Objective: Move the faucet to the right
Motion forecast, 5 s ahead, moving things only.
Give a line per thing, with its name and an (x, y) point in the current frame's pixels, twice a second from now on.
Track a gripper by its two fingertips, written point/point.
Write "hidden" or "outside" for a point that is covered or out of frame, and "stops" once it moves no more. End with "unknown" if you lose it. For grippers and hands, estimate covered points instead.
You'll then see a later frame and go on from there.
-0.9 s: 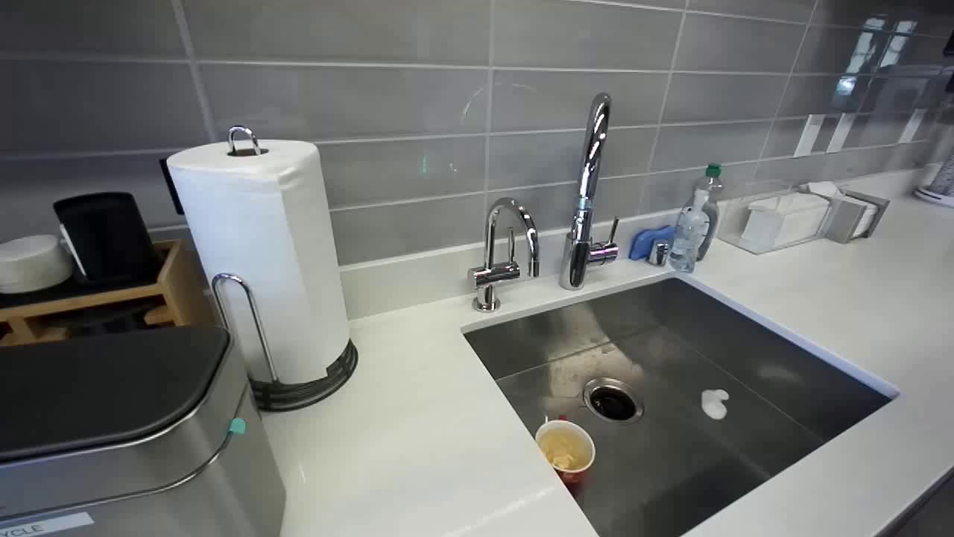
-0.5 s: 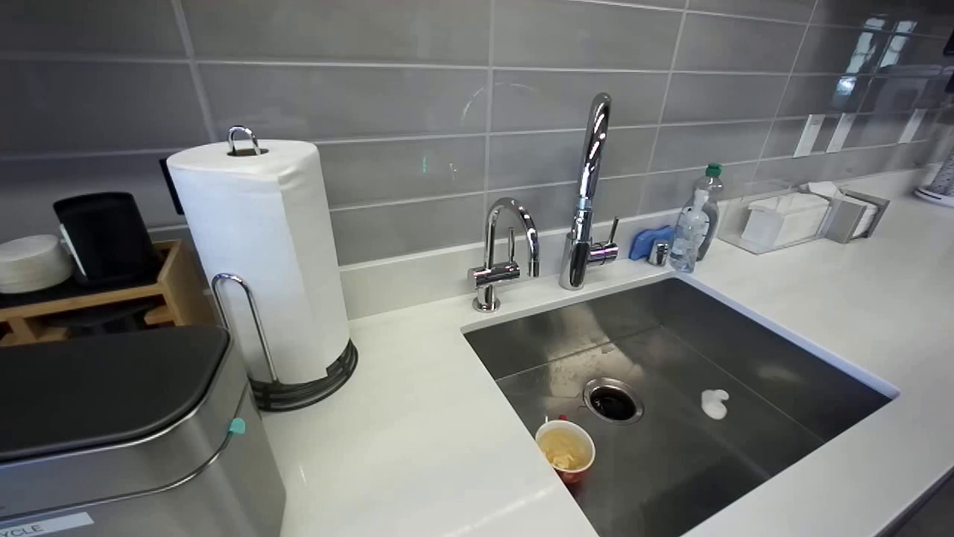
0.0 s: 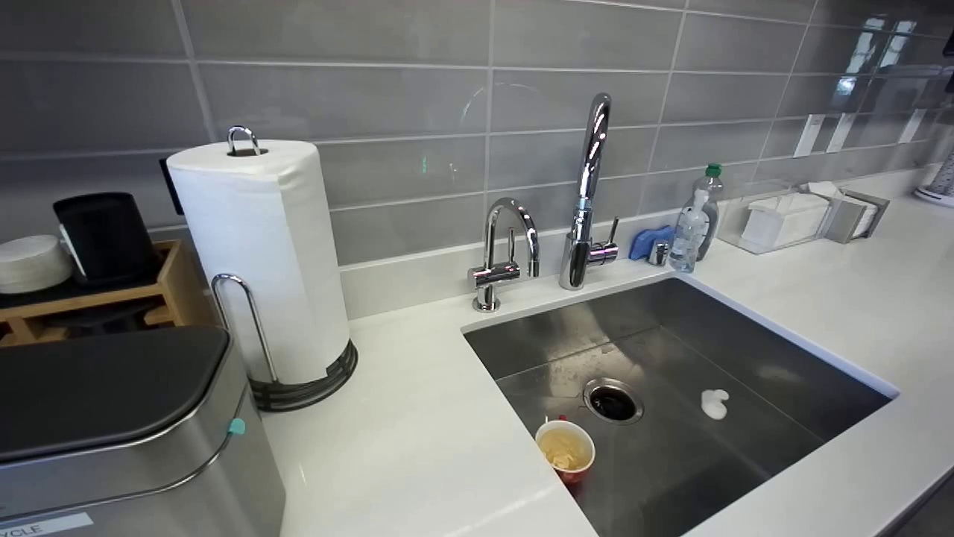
tall chrome gooseneck faucet: (589, 188) (589, 188) (589, 188) (589, 188) (589, 188) (590, 188) (600, 188) (619, 186) (638, 185) (647, 185) (648, 185)
gripper: outside (862, 102)/(809, 81) (709, 109)/(636, 98) (633, 131)/(587, 124) (568, 142)/(566, 142) (570, 154)/(569, 154) (601, 163)/(599, 163) (640, 152)/(638, 152) (681, 142)/(680, 142) (705, 139)/(704, 139) (702, 149)/(701, 149)

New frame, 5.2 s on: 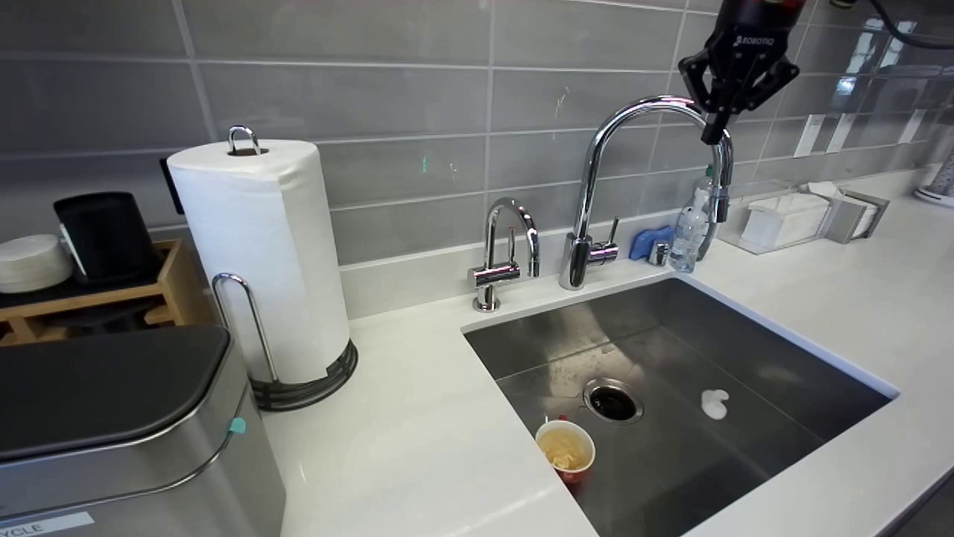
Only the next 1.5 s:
gripper: (712, 142)/(710, 142) (754, 87)/(744, 88) (839, 58)/(802, 65) (891, 54)/(865, 63)

